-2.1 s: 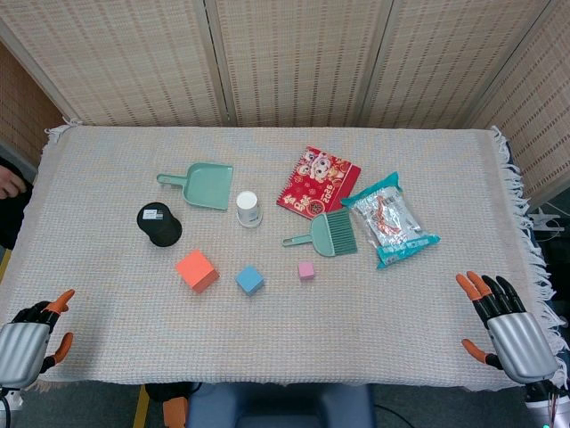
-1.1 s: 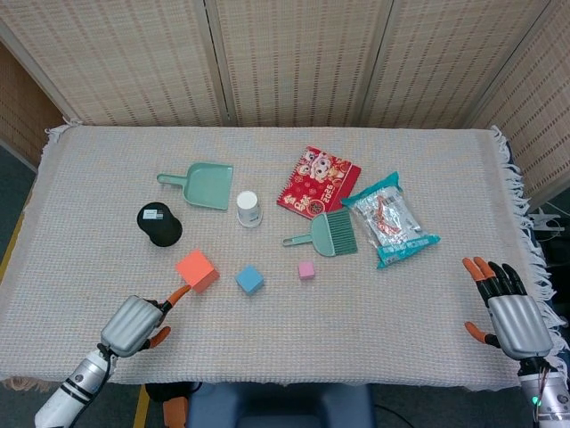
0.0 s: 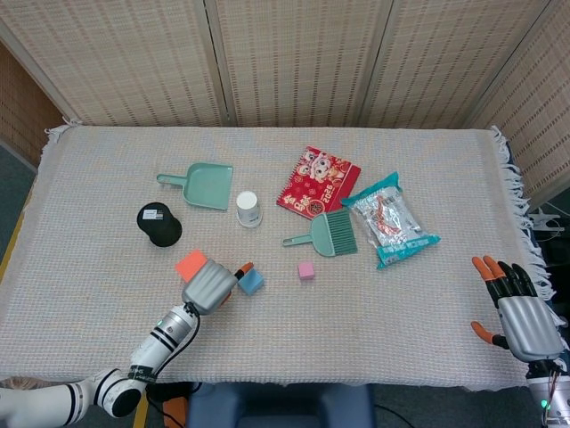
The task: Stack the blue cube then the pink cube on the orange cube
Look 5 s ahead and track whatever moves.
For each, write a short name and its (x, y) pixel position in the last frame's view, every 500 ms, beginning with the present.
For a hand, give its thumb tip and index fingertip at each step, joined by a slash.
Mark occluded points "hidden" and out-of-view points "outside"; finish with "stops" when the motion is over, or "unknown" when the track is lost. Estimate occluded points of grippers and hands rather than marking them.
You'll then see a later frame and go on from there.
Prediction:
blue cube: (249, 280) (250, 280) (252, 282) (253, 282) (226, 276) (201, 268) (199, 264) stops
left robot hand: (232, 292)/(252, 264) (237, 291)/(258, 267) (243, 294)/(262, 271) (244, 293)/(262, 270) (217, 285)/(232, 261) (192, 277)/(208, 254) (189, 272)/(206, 250) (183, 271)/(200, 248) (186, 273)/(202, 251) stops

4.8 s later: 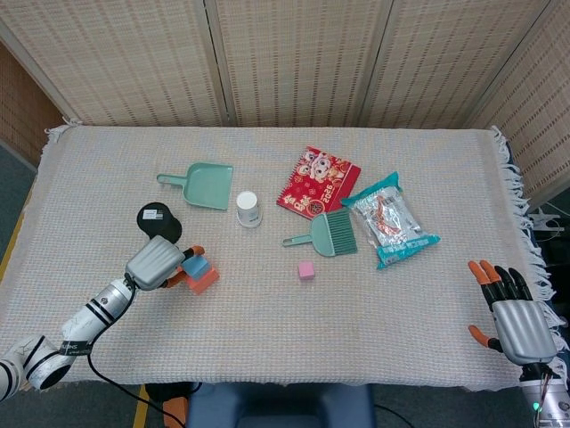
pink cube: (306, 271) (306, 271) (306, 271) (306, 271) (306, 271) (306, 271) (306, 271) (306, 271) (306, 271) (308, 271) (293, 263)
left robot hand: (186, 274)/(202, 251) (184, 275)/(208, 247) (184, 291)/(208, 255) (204, 306)/(225, 265) (248, 311)/(265, 269) (270, 293)/(281, 256) (285, 286)/(293, 255) (297, 284)/(304, 257) (302, 282)/(306, 261) (304, 280)/(308, 261) (289, 273)/(293, 253)
right robot hand: (470, 326)/(469, 262) (471, 326)/(471, 262) (471, 326)/(471, 262) (474, 325)/(476, 260) (481, 320)/(486, 255) (491, 316)/(500, 249) (501, 314)/(516, 246) (515, 312)/(536, 243) (523, 312)/(548, 243) (522, 312)/(547, 243) (516, 313)/(537, 244)

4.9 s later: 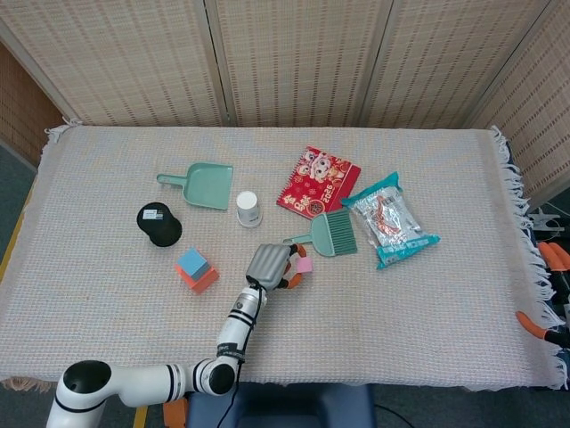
pink cube: (304, 265) (253, 255) (211, 250) (196, 252) (190, 255) stops
left robot hand: (299, 275)/(304, 255) (249, 265)/(253, 244) (209, 260)/(211, 240) (195, 263)/(195, 242) (190, 266)/(188, 245) (191, 268)/(190, 247) (189, 268)/(188, 247) (188, 269)/(187, 245) (185, 273)/(184, 234) (152, 288)/(152, 241) (111, 302)/(112, 255)
right robot hand: (517, 313)/(540, 243) (509, 314)/(528, 246) (502, 315)/(517, 247) (502, 315)/(516, 247) (501, 315)/(515, 247) (500, 316)/(514, 248) (500, 316)/(514, 248) (500, 316)/(513, 248) (501, 316)/(515, 248) (498, 319)/(509, 252) (492, 324)/(500, 257)

